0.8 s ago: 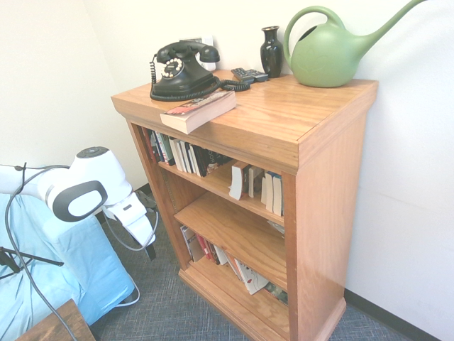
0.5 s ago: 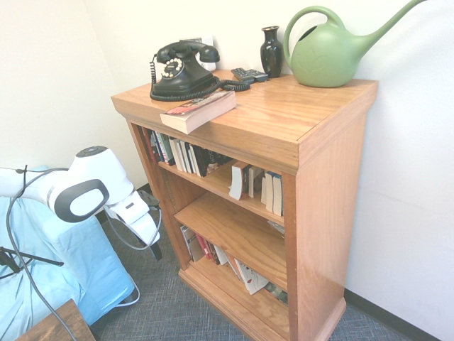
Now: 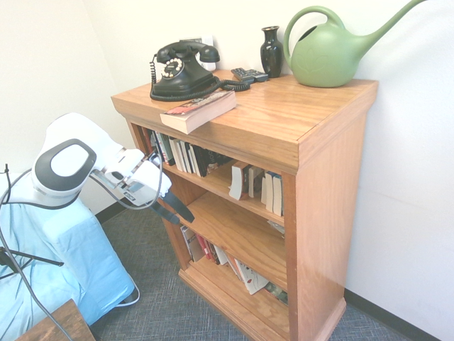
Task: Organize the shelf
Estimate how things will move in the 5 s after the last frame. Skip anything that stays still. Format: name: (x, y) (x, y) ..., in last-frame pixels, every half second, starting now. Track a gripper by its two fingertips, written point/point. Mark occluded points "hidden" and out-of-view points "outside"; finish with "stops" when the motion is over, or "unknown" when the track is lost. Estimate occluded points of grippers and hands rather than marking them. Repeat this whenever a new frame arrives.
thick paperback book with red and black cover: (199, 111) (199, 111) (199, 111) (199, 111) (199, 111) (199, 111) (199, 110) (193, 131) (184, 157) (175, 182) (179, 184)
gripper: (191, 216)/(178, 219) (184, 135)/(183, 157) (176, 108)/(184, 136) (185, 102)/(192, 130) (189, 101)/(196, 128) (192, 109)/(195, 124) (195, 114)/(195, 119) (183, 116)/(182, 119) (151, 152)/(150, 153) (161, 195)/(159, 195) (177, 194)/(174, 194)

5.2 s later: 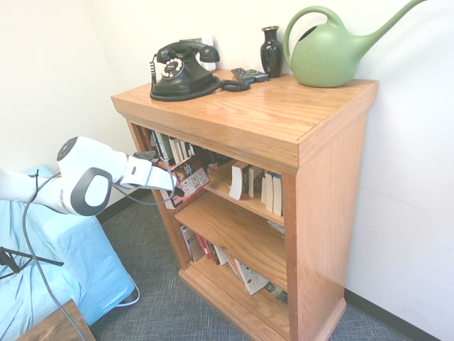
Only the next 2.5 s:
thick paperback book with red and black cover: (182, 182) (186, 173) (196, 173) (200, 170) (204, 167) (206, 165)
gripper: (180, 192)/(177, 192) (183, 183)/(180, 182) (193, 183)/(191, 182) (199, 180)/(196, 179) (202, 175)/(199, 175) (204, 175)/(201, 175)

